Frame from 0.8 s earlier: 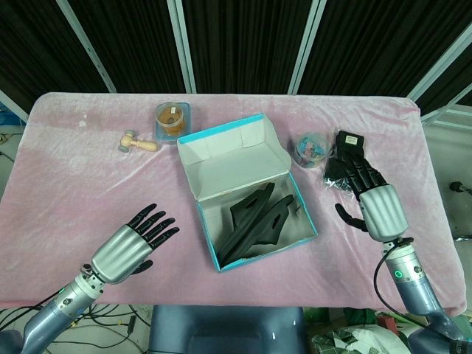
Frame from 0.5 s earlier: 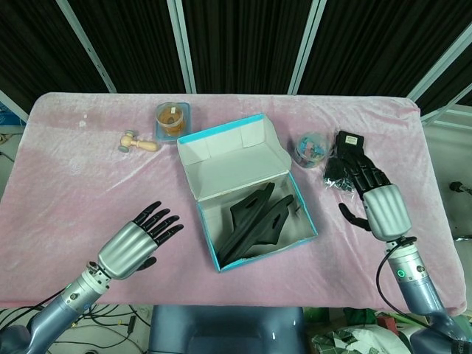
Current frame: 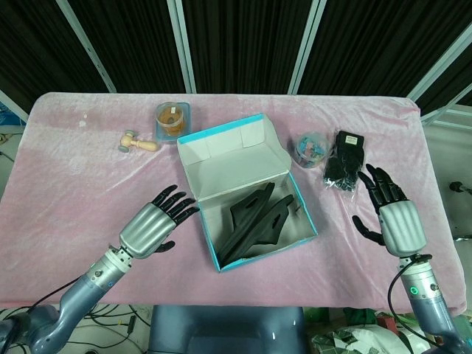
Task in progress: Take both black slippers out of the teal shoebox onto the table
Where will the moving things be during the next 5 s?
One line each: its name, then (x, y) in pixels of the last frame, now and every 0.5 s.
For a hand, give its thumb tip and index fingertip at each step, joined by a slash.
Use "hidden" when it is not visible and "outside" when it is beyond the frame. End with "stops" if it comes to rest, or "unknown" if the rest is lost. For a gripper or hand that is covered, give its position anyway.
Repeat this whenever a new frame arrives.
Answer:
black slipper: (245, 220) (245, 220) (250, 221) (254, 220) (238, 214) (215, 217) (154, 222) (127, 229) (139, 233) (142, 234) (142, 234)
black slipper: (261, 231) (261, 231) (265, 233) (268, 233) (256, 236) stops
left robot hand: (174, 243)/(199, 209) (219, 227)/(242, 193) (243, 221)/(264, 190) (251, 220)/(269, 191) (234, 214)/(253, 184) (208, 214)/(230, 185) (151, 216)/(163, 189) (125, 222)/(131, 192) (112, 229)/(111, 182) (96, 233)/(86, 179) (89, 234)/(76, 179)
right robot hand: (354, 217)/(359, 173) (374, 222)/(383, 178) (380, 224)/(391, 180) (379, 225)/(390, 181) (376, 225)/(385, 181) (374, 224)/(384, 179) (358, 222)/(363, 178) (333, 224)/(327, 182) (300, 230)/(282, 190) (275, 232)/(253, 203) (265, 237)/(247, 214)

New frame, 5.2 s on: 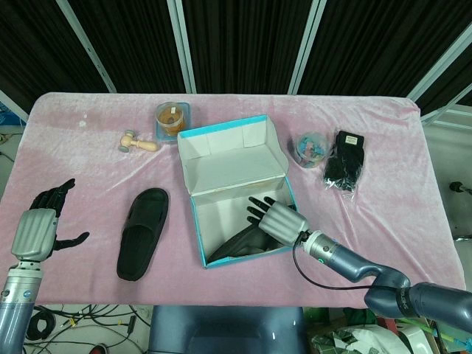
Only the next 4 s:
black slipper: (253, 237) (251, 237) (241, 231) (252, 209) (317, 180) (340, 186) (340, 194) (334, 203) (335, 206)
left robot hand: (88, 233)/(74, 179) (85, 235)/(70, 181) (85, 236)/(69, 182) (85, 236)/(70, 183) (81, 240)/(64, 186) (76, 243)/(58, 188) (72, 244)/(54, 190) (56, 251)/(36, 198) (43, 261)/(19, 209)
right robot hand: (264, 240)/(248, 218) (260, 243)/(247, 223) (259, 236)/(247, 212) (277, 217)/(272, 190) (332, 195)/(334, 171) (350, 201)/(352, 181) (352, 210)/(353, 185) (359, 223)/(361, 188) (377, 232)/(383, 187)

